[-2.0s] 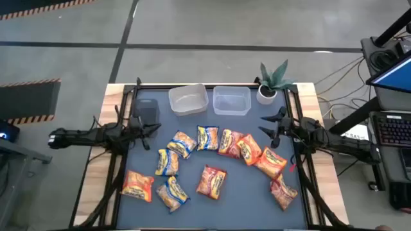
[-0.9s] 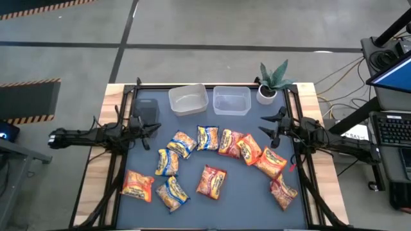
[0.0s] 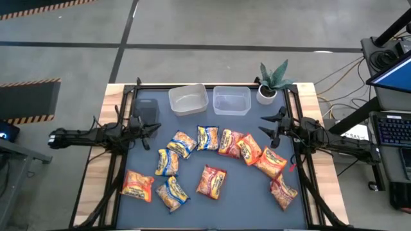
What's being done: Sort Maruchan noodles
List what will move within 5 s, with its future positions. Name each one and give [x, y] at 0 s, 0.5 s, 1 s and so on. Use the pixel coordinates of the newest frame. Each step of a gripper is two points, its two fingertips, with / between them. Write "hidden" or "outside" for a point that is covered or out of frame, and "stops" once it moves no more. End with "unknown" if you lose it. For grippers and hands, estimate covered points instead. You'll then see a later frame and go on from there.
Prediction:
robot's left gripper: [161, 125]/[161, 125] [161, 125]/[161, 125] [161, 125]/[161, 125] [159, 120]/[159, 120] [156, 114]/[156, 114] [152, 107]/[152, 107] [177, 114]/[177, 114] [188, 148]/[188, 148] [182, 170]/[183, 170] [176, 165]/[182, 167] [171, 163]/[179, 166]
robot's right gripper: [257, 128]/[259, 121] [257, 128]/[259, 121] [257, 128]/[259, 121] [257, 128]/[258, 122] [266, 108]/[268, 104] [269, 100]/[272, 96] [262, 101]/[266, 96] [257, 103]/[262, 98] stops

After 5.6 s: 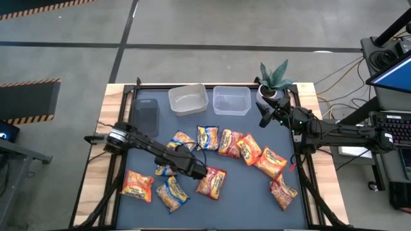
blue and yellow noodle packet: [168, 162] [166, 162] [164, 161] [163, 161] [162, 161] [161, 160] [161, 159] [161, 158] [173, 139] [189, 105] [196, 91]
robot's left gripper: [167, 162]/[179, 167] [166, 160]/[177, 166] [164, 161]/[174, 165] [165, 162]/[171, 164] [164, 161]/[170, 164] [164, 160]/[168, 163] [164, 161]/[168, 163] [165, 158]/[168, 160] [180, 141]/[184, 143] [188, 107]/[192, 109] [192, 90]/[196, 92]

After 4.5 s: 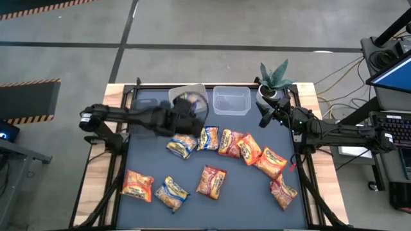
blue and yellow noodle packet: [189, 105] [196, 91] [196, 92] [192, 89] [188, 89] [191, 90] [193, 92] [196, 95] [198, 97] [199, 98] [200, 99]
robot's left gripper: [188, 107]/[192, 109] [192, 90]/[196, 92] [199, 91]/[202, 93] [189, 89]/[192, 90] [187, 91]/[190, 91] [190, 90]/[193, 90] [192, 93]/[196, 92] [194, 95]/[198, 95] [195, 97]/[199, 97] stops
robot's right gripper: [256, 102]/[261, 97] [256, 104]/[261, 99] [257, 111]/[262, 106] [260, 98]/[265, 94] [263, 90]/[268, 87] [266, 87]/[272, 84] stops

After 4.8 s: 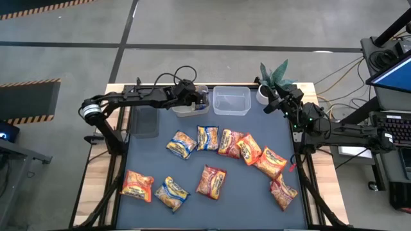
robot's left gripper: [196, 98]/[201, 97] [192, 96]/[197, 100] [191, 103]/[191, 104] [196, 103]/[196, 103] [199, 101]/[199, 101] [197, 103]/[197, 103] [194, 136]/[194, 136] [186, 144]/[186, 144] [185, 141]/[185, 141] stops
robot's right gripper: [267, 86]/[273, 84] [267, 86]/[273, 83] [267, 86]/[273, 83] [267, 86]/[274, 83] [267, 86]/[273, 83] [259, 87]/[266, 84] [252, 87]/[259, 83] [236, 103]/[240, 99] [227, 126]/[229, 124] [227, 143]/[227, 142] [227, 144]/[228, 144]

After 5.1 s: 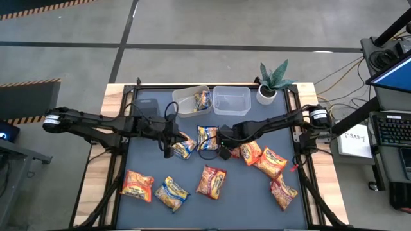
robot's left gripper: [188, 140]/[188, 140] [192, 138]/[192, 138] [210, 142]/[210, 142] [221, 147]/[221, 147] [222, 150]/[222, 150] [219, 151]/[219, 151] stops
robot's right gripper: [227, 144]/[228, 144] [222, 145]/[222, 145] [239, 136]/[240, 135] [241, 132]/[241, 132] [240, 130]/[241, 130] [239, 133]/[241, 132] [235, 133]/[243, 129] [233, 135]/[240, 131] [230, 135]/[237, 132] [220, 141]/[225, 138] [221, 139]/[223, 138]

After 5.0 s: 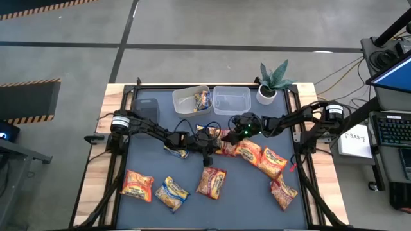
dark red noodle packet: [227, 142] [224, 137] [224, 116] [224, 92] [222, 91] [221, 91] [221, 92] [219, 94] [219, 95] stops
robot's left gripper: [217, 149]/[217, 149] [213, 146]/[213, 146] [203, 134]/[203, 134] [188, 121]/[188, 121] [185, 123]/[185, 123] stops
robot's right gripper: [221, 139]/[223, 138] [221, 132]/[222, 131] [222, 113]/[224, 111] [222, 94]/[226, 92] [220, 90]/[224, 89] [220, 92]/[224, 91] [218, 94]/[223, 93] [215, 96]/[223, 94] [210, 97]/[219, 94] [212, 94]/[222, 91] [213, 111]/[221, 105]

